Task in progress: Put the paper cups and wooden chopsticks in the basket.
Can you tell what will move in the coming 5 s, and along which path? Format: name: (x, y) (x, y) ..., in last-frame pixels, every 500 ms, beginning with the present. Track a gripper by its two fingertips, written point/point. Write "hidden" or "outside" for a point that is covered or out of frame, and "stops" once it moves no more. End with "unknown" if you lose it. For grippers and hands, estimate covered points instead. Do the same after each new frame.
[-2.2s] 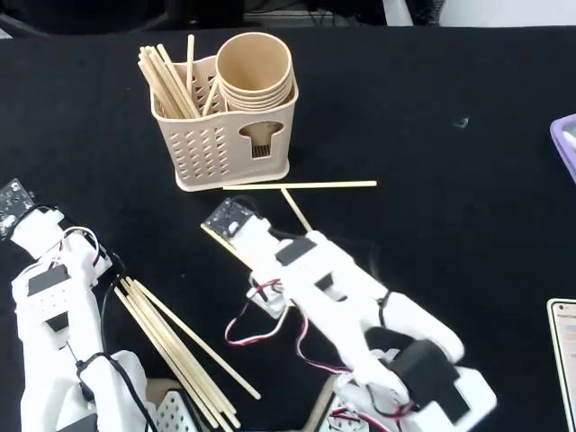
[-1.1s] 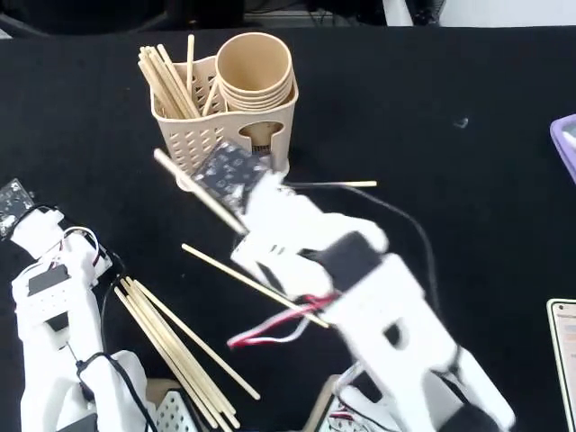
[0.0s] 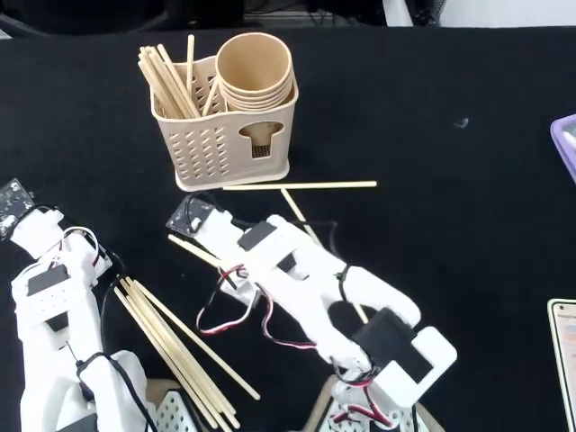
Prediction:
wooden chopstick: (241, 274) (239, 241) (194, 97) (187, 65) (182, 72) (179, 106) stops
wooden chopstick: (252, 282) (248, 248) (202, 108) (289, 249) (324, 307) (324, 309) (324, 309) hidden hidden hidden (183, 56)
right gripper: (239, 281)/(248, 271) (238, 248)/(246, 240) (193, 117)/(209, 110) (176, 48)/(190, 44) (177, 32)/(194, 25) (190, 51)/(214, 38) (268, 271)/(290, 252) (311, 311)/(327, 293) (263, 220)/(278, 206) (216, 129)/(230, 119) (168, 38)/(181, 32)

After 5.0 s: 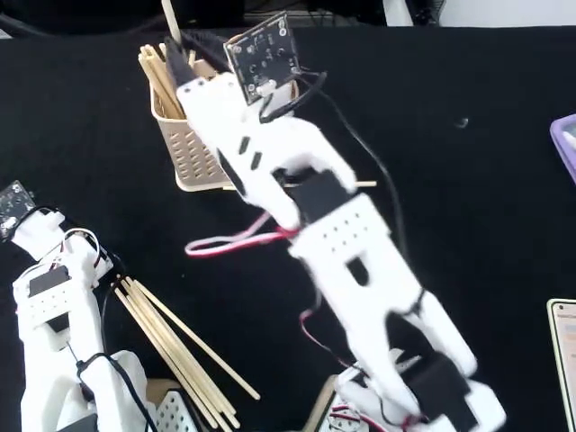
wooden chopstick: (183, 56) (174, 63) (185, 102) (182, 107) stops
wooden chopstick: hidden (325, 257) (325, 257) (325, 257) (325, 257) (319, 265) (280, 201) (218, 106) (177, 54) (176, 75) (177, 109)
right gripper: (168, 38)/(181, 32) (164, 56)/(175, 49) (195, 106)/(223, 90) (315, 237)/(337, 225) (325, 274)/(344, 262) (328, 279)/(335, 274) (285, 207)/(294, 202) (213, 92)/(224, 88) (165, 39)/(178, 34) (180, 73)/(196, 65) (261, 123)/(288, 110)

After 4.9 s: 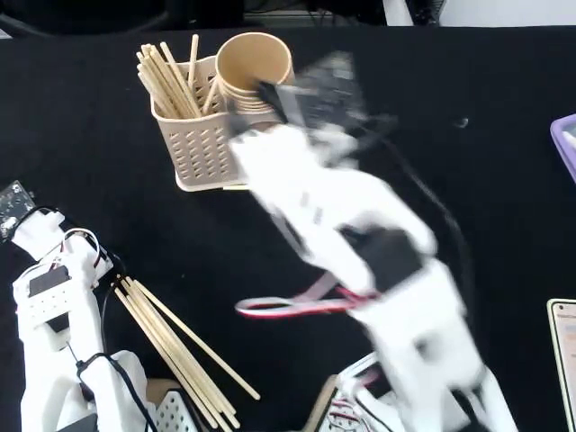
wooden chopstick: (300, 185) (300, 185) (300, 185) (293, 187) (291, 189) (289, 191) (289, 197) (286, 211) (279, 225) (271, 238) (271, 264)
right gripper: (229, 101)/(256, 85) (389, 212)/(412, 212) (378, 185)/(396, 187) (369, 183)/(382, 185) (366, 181)/(378, 181) (364, 182)/(374, 179) (352, 205)/(361, 199) (339, 228)/(347, 221) (332, 247)/(340, 239) (326, 265)/(332, 258) (326, 293)/(334, 284)

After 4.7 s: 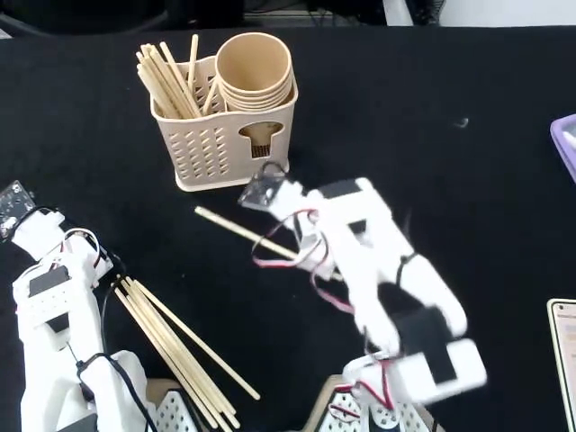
wooden chopstick: (268, 244) (273, 278) (281, 282) (280, 279) (243, 224) (173, 90) (174, 99) (175, 108) stops
wooden chopstick: (180, 354) (180, 354) (180, 354) (180, 354) (180, 354) (180, 354) (180, 354) (180, 354) (180, 354) (180, 354) (186, 344)
left gripper: (90, 278)/(97, 271) (90, 278)/(97, 271) (90, 278)/(97, 271) (90, 278)/(97, 271) (90, 278)/(97, 271) (90, 278)/(97, 271) (90, 278)/(97, 271) (90, 278)/(97, 271) (85, 279)/(92, 272) (49, 291)/(56, 283) (22, 301)/(29, 294)
right gripper: (323, 273)/(329, 266) (328, 306)/(337, 296) (261, 286)/(273, 267) (243, 270)/(248, 260) (220, 217)/(228, 208) (150, 68)/(166, 57) (160, 60)/(182, 44) (170, 52)/(198, 31) (196, 184)/(221, 161) (196, 326)/(214, 301) (190, 350)/(203, 330)

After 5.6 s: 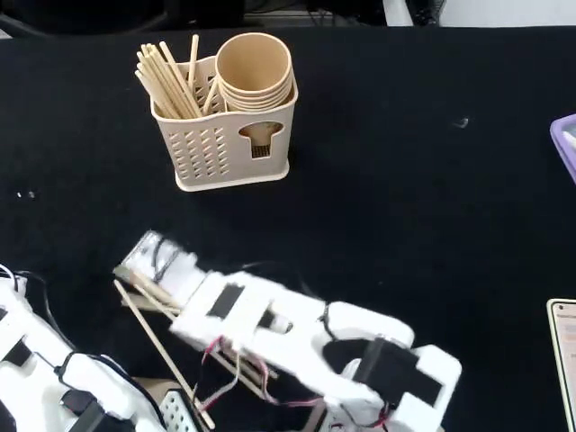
wooden chopstick: (198, 322) (232, 278) (241, 280) (241, 275) (229, 260) (200, 171) (166, 63) (169, 62) (177, 70) (195, 102) (195, 102)
wooden chopstick: (191, 320) (233, 282) (239, 279) (247, 282) (256, 293) (256, 293) (256, 293) (256, 293) (256, 293) (256, 293) hidden
wooden chopstick: (198, 324) (231, 306) stops
left gripper: (13, 308)/(20, 301) (20, 304)/(27, 297) (34, 295)/(42, 288) (44, 290)/(51, 283) (45, 291)/(52, 283) (47, 290)/(55, 283) stops
right gripper: (198, 330)/(204, 320) (239, 289)/(247, 280) (243, 288)/(251, 279) (244, 283)/(251, 275) (239, 273)/(245, 266) (197, 172)/(209, 164) (147, 48)/(166, 40) (158, 56)/(176, 45) (166, 68)/(185, 53) (182, 148)/(207, 129) (224, 297)/(243, 274)

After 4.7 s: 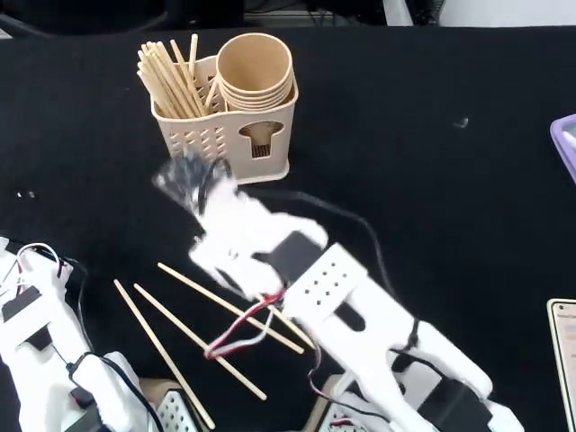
wooden chopstick: (256, 293) hidden hidden hidden (243, 298) (243, 303) (204, 223) (187, 92) (180, 60) (180, 73) (182, 89)
wooden chopstick: (230, 308) (228, 311) (228, 311) (230, 308) (238, 299) (232, 301) (189, 211) (179, 90) (176, 60) (177, 73) (179, 90)
right gripper: (220, 267)/(242, 247) (226, 317)/(244, 292) (224, 314)/(241, 292) (227, 311)/(237, 297) (232, 300)/(239, 291) (232, 305)/(239, 296) (186, 219)/(198, 206) (171, 94)/(188, 82) (159, 41)/(174, 33) (171, 121)/(185, 109) (188, 229)/(203, 210)

